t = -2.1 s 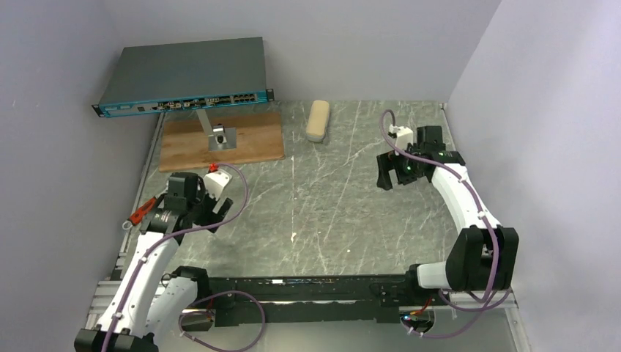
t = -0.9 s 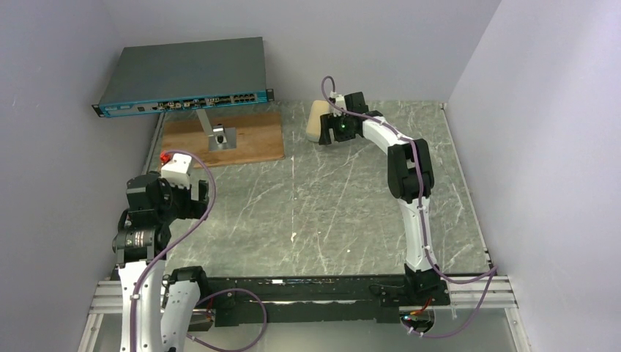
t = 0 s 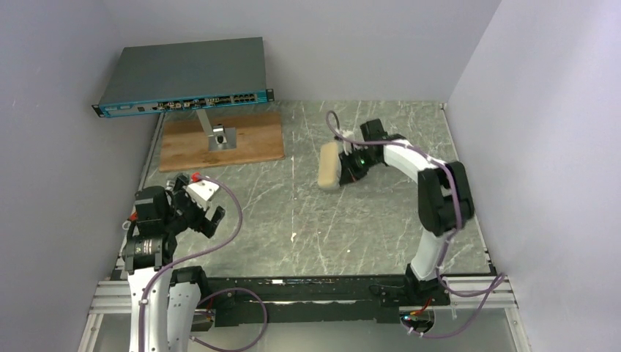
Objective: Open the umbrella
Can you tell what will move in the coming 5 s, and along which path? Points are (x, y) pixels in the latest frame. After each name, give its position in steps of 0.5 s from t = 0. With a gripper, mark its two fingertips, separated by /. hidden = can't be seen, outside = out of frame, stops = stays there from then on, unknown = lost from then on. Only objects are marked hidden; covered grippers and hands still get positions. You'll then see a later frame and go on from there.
beige zippered case: (329, 166) (335, 194) (336, 199) (346, 210) (341, 211) (333, 210) (332, 210) (333, 208) (336, 207) (339, 211) (339, 212)
robot's left gripper: (199, 194)/(223, 213) (218, 198)/(236, 218) (229, 198)/(243, 223) (239, 202)/(249, 230) (237, 200)/(247, 228) (237, 200)/(247, 228) (242, 203)/(250, 227) (275, 201)/(278, 212) (299, 205)/(301, 209) (308, 211)/(309, 213) (314, 215)/(316, 219)
robot's right gripper: (340, 184)/(340, 184) (308, 215)/(314, 207) (334, 177)/(340, 162) (344, 201)/(343, 177) (348, 187)/(343, 162) (354, 208)/(335, 187) (348, 212)/(333, 193) (341, 213)/(342, 199) (338, 218)/(345, 206) stops

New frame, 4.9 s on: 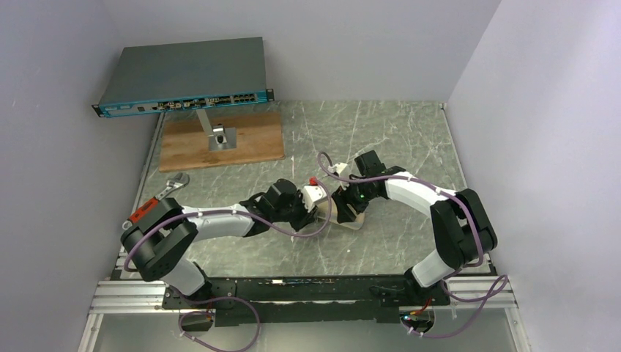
robot's left gripper: (313, 215)/(315, 219) (313, 214)/(315, 216) (305, 206)/(305, 206) (297, 200)/(297, 200) (304, 213)/(311, 222) (307, 208)/(317, 218) (311, 213)/(313, 215) (305, 212)/(306, 215) (285, 198)/(291, 205) (297, 210)/(301, 228) (303, 222)/(306, 238)

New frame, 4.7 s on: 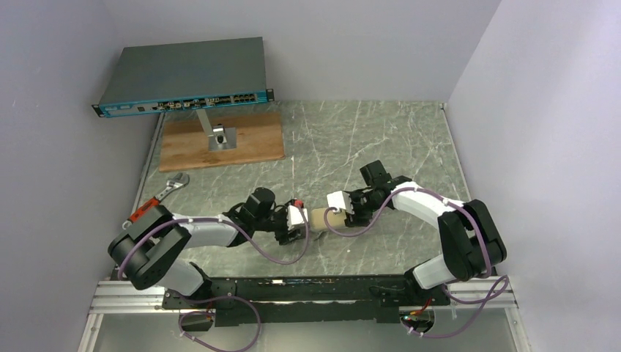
robot's left gripper: (302, 219)/(304, 236) (308, 225)/(310, 239) (311, 229)/(311, 229) (305, 218)/(305, 218) (309, 219)/(309, 219) (316, 230)/(316, 230) (330, 230)/(330, 230) (328, 225)/(328, 225) (325, 225)/(325, 225) (320, 193)/(320, 193) (316, 203)/(316, 203)
robot's right gripper: (350, 226)/(346, 210) (349, 226)/(345, 210) (349, 225)/(346, 209) (351, 225)/(345, 210) (353, 214)/(341, 191) (362, 195)/(372, 172) (351, 202)/(365, 199) (344, 206)/(351, 205) (347, 207)/(347, 206) (344, 205)/(344, 205) (345, 194)/(351, 188)

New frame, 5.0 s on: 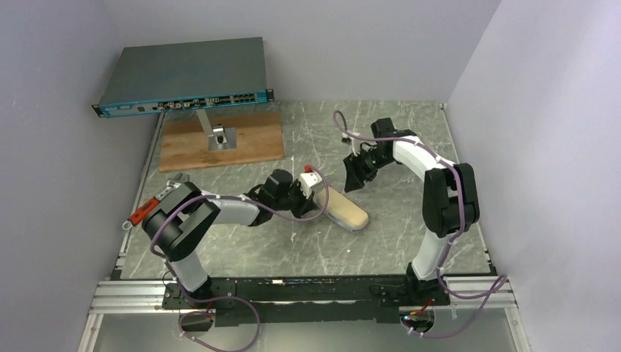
robot's left gripper: (316, 207)/(316, 207) (324, 216)/(324, 216) (325, 217)/(325, 217) (316, 209)/(316, 209) (317, 208)/(317, 208) (311, 216)/(311, 216) (320, 210)/(320, 210) (338, 205)/(338, 205) (333, 182)/(341, 193) (301, 149)/(317, 172) (299, 177)/(304, 208)
robot's right gripper: (345, 191)/(352, 184) (352, 210)/(364, 197) (358, 228)/(366, 210) (363, 216)/(363, 213) (361, 213)/(359, 209) (357, 213)/(354, 209) (356, 217)/(353, 212) (355, 216)/(352, 212) (354, 217)/(351, 212) (358, 220)/(353, 204) (349, 207)/(351, 192)

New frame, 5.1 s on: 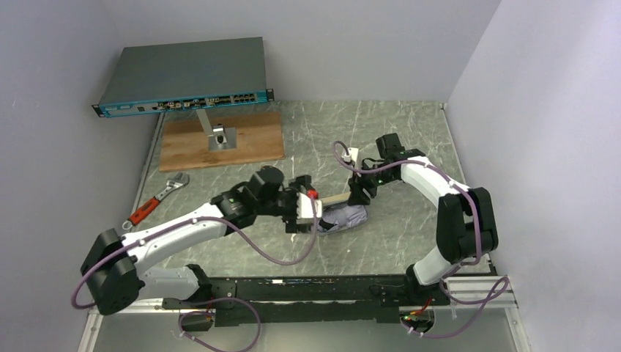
beige zippered case: (341, 212) (342, 208) (342, 207) (343, 207) (343, 206) (341, 202) (355, 183) (392, 140) (405, 124) stops
lavender folding umbrella: (342, 219) (343, 215) (343, 214) (343, 214) (343, 211) (337, 188) (314, 160) (287, 169) (286, 173) (294, 173) (297, 186)
robot's left gripper: (314, 191)/(314, 222) (339, 207)/(338, 235) (342, 207)/(343, 226) (343, 214)/(343, 214) (341, 205)/(342, 217) (338, 197)/(338, 200) (312, 150)/(314, 155) (289, 167)/(291, 173) (285, 172)/(287, 178) (295, 169)/(296, 175) (300, 184)/(300, 190)
robot's right gripper: (348, 203)/(350, 191) (345, 194)/(348, 187) (347, 193)/(350, 188) (351, 190)/(352, 188) (351, 191)/(352, 189) (352, 186)/(353, 184) (367, 179)/(369, 178) (412, 137)/(414, 137) (408, 128)/(432, 126) (386, 124)/(407, 104) (324, 210)/(324, 174)

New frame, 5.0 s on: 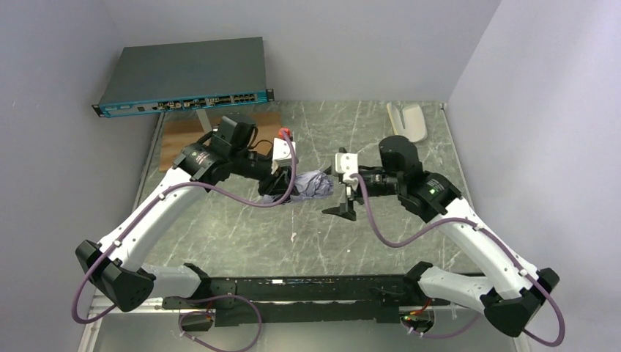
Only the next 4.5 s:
lavender folding umbrella: (297, 188) (299, 193) (323, 187) (314, 202) (312, 200) (312, 196) (317, 197) (321, 198) (309, 199) (297, 197)
robot's left gripper: (300, 186)/(300, 192) (305, 186)/(304, 199) (261, 183)/(264, 212) (272, 194)/(274, 216) (275, 215)/(275, 215) (240, 214)/(241, 216) (260, 192)/(262, 219) (276, 208)/(276, 214) (218, 220)/(219, 229) (219, 174)/(227, 202)
robot's right gripper: (322, 210)/(322, 175) (311, 195)/(311, 190) (328, 196)/(329, 188) (323, 206)/(323, 198) (322, 204)/(322, 196) (343, 198)/(344, 191) (340, 200)/(342, 193) (338, 199)/(339, 192) (352, 199)/(353, 192) (354, 196)/(356, 189)

